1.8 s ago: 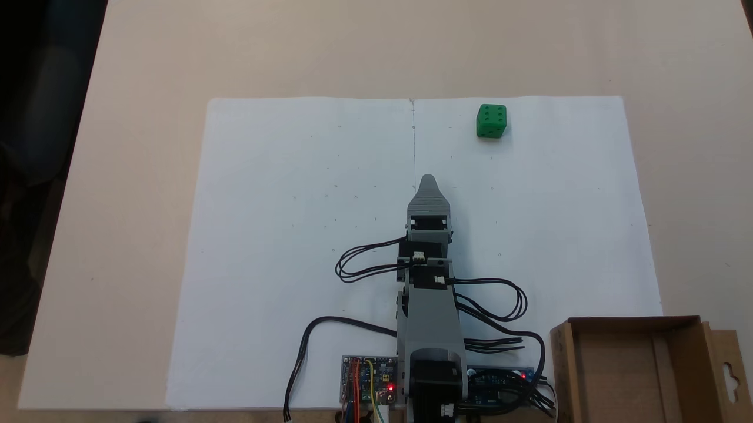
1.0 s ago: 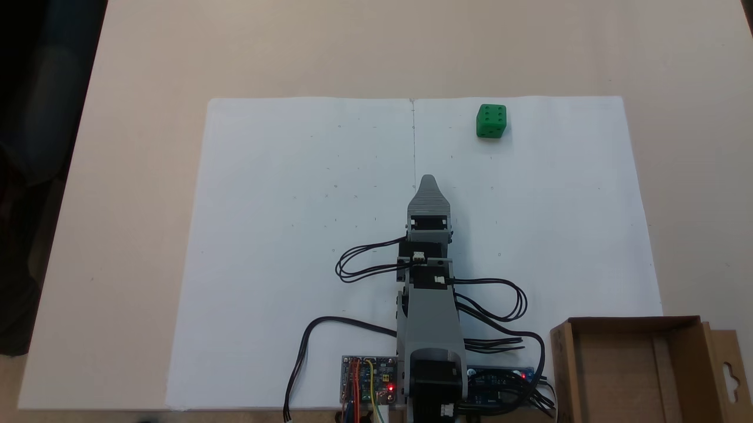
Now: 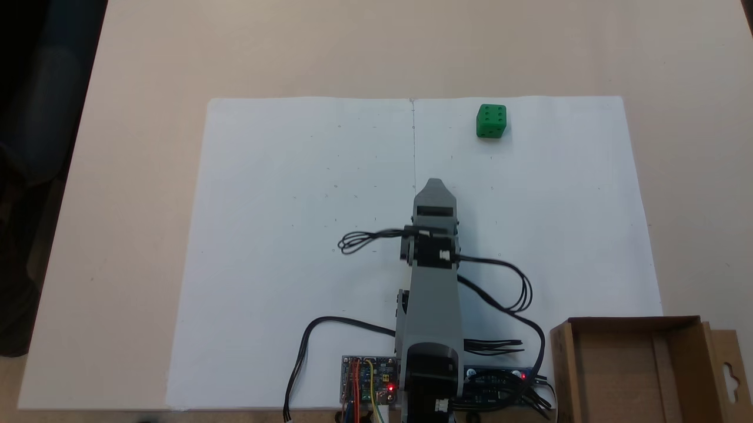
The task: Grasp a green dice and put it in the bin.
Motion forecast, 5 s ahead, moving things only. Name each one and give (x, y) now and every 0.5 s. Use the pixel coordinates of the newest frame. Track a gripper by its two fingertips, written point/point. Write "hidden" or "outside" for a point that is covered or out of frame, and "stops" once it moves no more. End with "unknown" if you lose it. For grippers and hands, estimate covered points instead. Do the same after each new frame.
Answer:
gripper: (433, 170)/(429, 206) (466, 146)/(456, 183) (492, 87)/(482, 125) (490, 67)/(486, 104) (482, 80)/(483, 115) (487, 86)/(488, 120) (493, 92)/(494, 125) (492, 94)/(494, 127) (496, 94)/(498, 126) (497, 110)/(498, 127) (520, 92)/(520, 111)

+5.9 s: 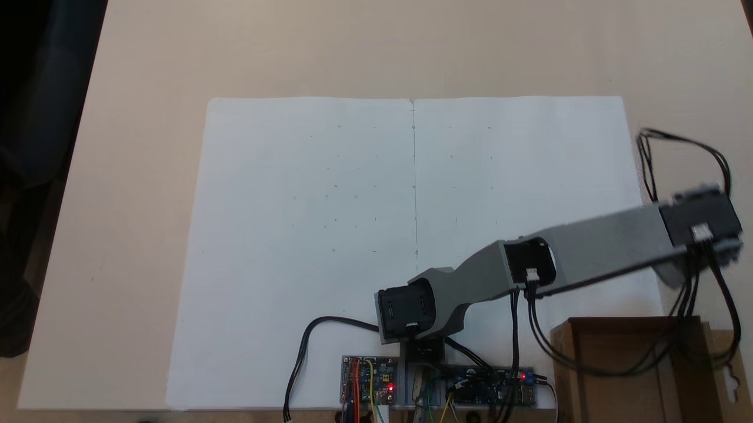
gripper: (727, 250)/(702, 264) (700, 329)/(674, 336) (676, 351)/(651, 358) (702, 360)/(656, 372) outside/(744, 275) (588, 15)/(567, 61) (434, 127)/(433, 164) (430, 159)/(428, 192) (421, 156)/(421, 184) stops

